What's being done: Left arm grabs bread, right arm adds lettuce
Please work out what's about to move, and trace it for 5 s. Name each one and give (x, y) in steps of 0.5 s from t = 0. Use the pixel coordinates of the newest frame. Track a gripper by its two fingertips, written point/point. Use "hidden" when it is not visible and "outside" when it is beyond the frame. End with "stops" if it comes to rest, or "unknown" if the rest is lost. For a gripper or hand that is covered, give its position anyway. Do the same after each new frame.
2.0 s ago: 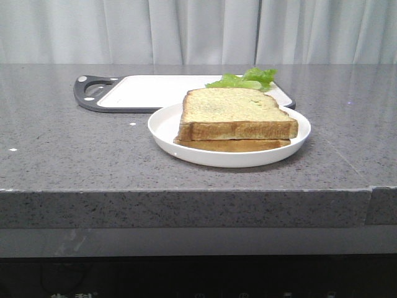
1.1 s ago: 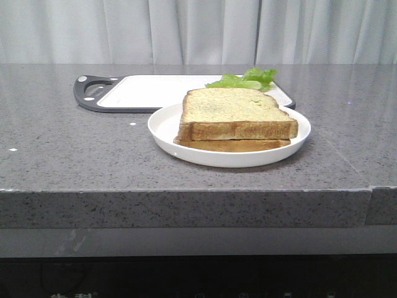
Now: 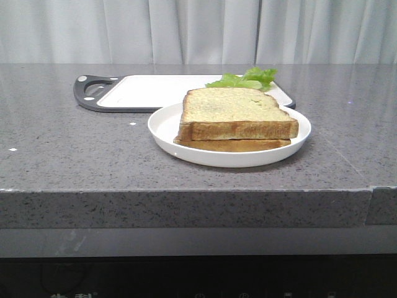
toasted bread slice: (236, 114) (236, 114) (236, 114) (236, 114) (236, 114) (236, 114) (235, 114) (198, 66) (108, 12) (11, 36) (11, 39)
robot's left gripper: outside outside outside (47, 34)/(72, 10) (166, 92)/(197, 75) (189, 121)/(219, 106) (202, 118)/(206, 115) (176, 46)/(179, 45) outside outside outside
robot's right gripper: outside outside outside outside outside outside outside outside outside (339, 16)/(371, 33) (284, 45)/(307, 58)

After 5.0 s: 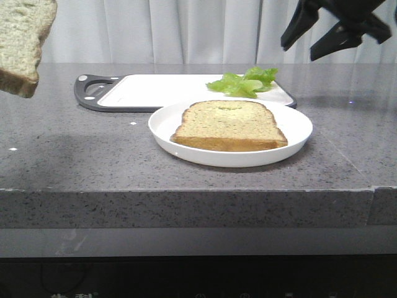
toasted bread slice: (11, 39) (11, 40) (7, 42) (7, 41) (7, 40) (7, 40) (11, 36) (81, 52) (168, 72) (222, 86) (222, 89)
green lettuce leaf: (243, 83) (243, 83) (221, 81) (223, 41) (216, 25) (211, 79) (213, 105) (214, 112) (213, 114) stops
robot's left gripper: outside outside outside outside outside outside outside outside (160, 45)/(161, 42) (191, 86)/(192, 84) (177, 95)/(196, 68)
robot's right gripper: (285, 44)/(308, 57) (250, 67)/(270, 79) (242, 77)/(246, 79) (243, 30)/(245, 32) outside (242, 58)/(244, 61) (244, 88)/(258, 98) (319, 52)/(343, 62) (391, 5)/outside (395, 9)/outside outside

